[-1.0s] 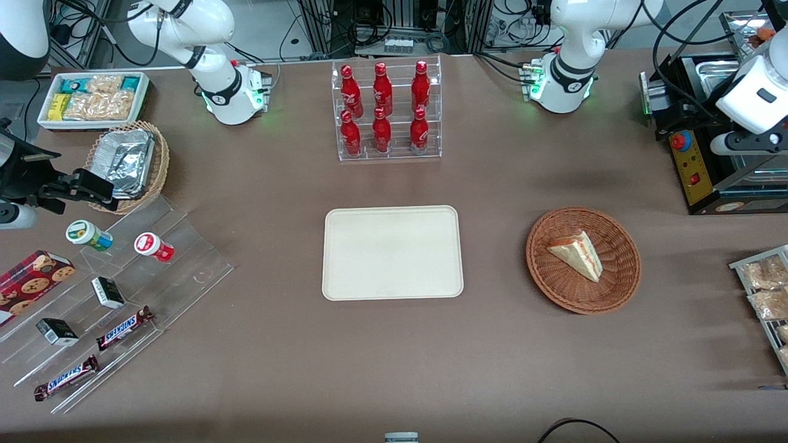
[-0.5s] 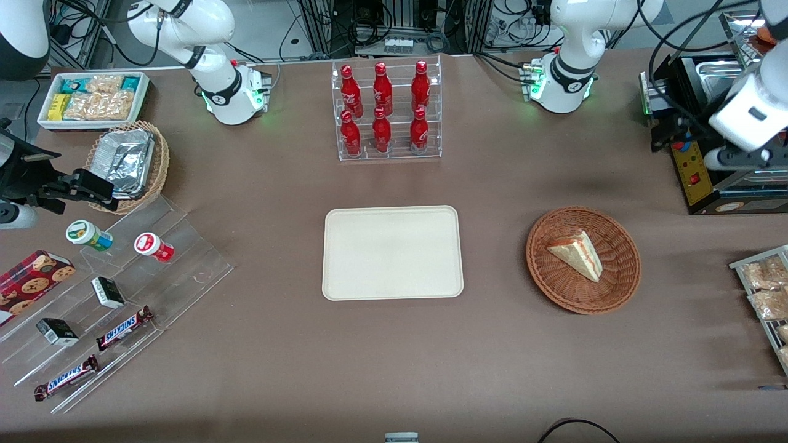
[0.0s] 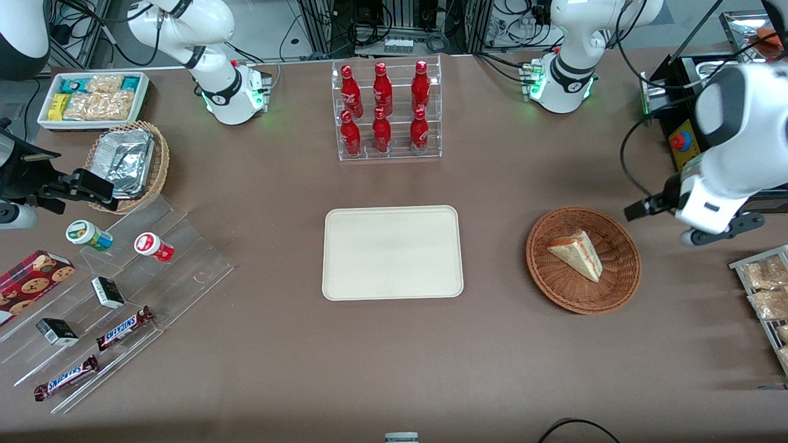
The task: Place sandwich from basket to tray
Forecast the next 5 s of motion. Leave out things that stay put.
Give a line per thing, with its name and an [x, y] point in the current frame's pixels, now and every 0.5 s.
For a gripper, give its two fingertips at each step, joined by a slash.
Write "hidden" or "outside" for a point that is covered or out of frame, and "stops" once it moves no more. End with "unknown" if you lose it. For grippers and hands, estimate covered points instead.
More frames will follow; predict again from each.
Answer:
triangular sandwich: [577, 255] [577, 255] [577, 255] [577, 255] [569, 244] [560, 233] [482, 234] [418, 238] [397, 246] [392, 253] [392, 255]
gripper: [629, 216]/[668, 203] [593, 248]/[615, 224] [576, 256]/[594, 231] [570, 255]/[583, 236] [577, 250]/[582, 243] [563, 221]/[568, 217] [476, 207]/[482, 205] [407, 211]/[413, 210] [391, 231]/[396, 230] [384, 244]/[396, 242] [386, 232]/[421, 223]

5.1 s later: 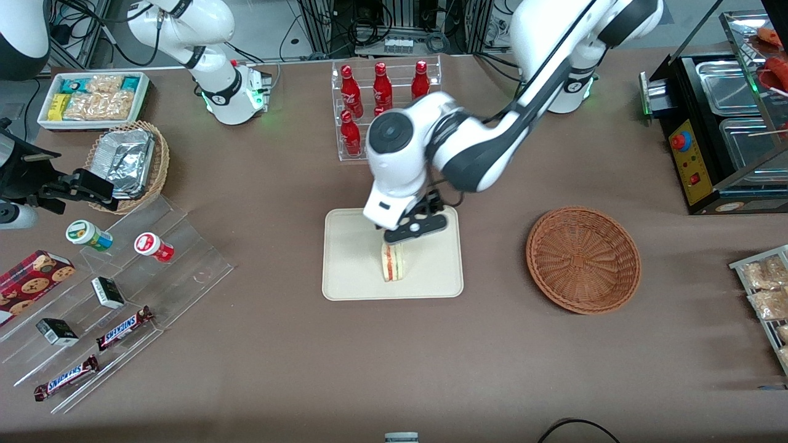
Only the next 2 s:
gripper: [394, 230]/[431, 218] [470, 211]/[512, 200] [580, 188]/[627, 181] [649, 181]/[698, 179] [656, 165]/[705, 164]

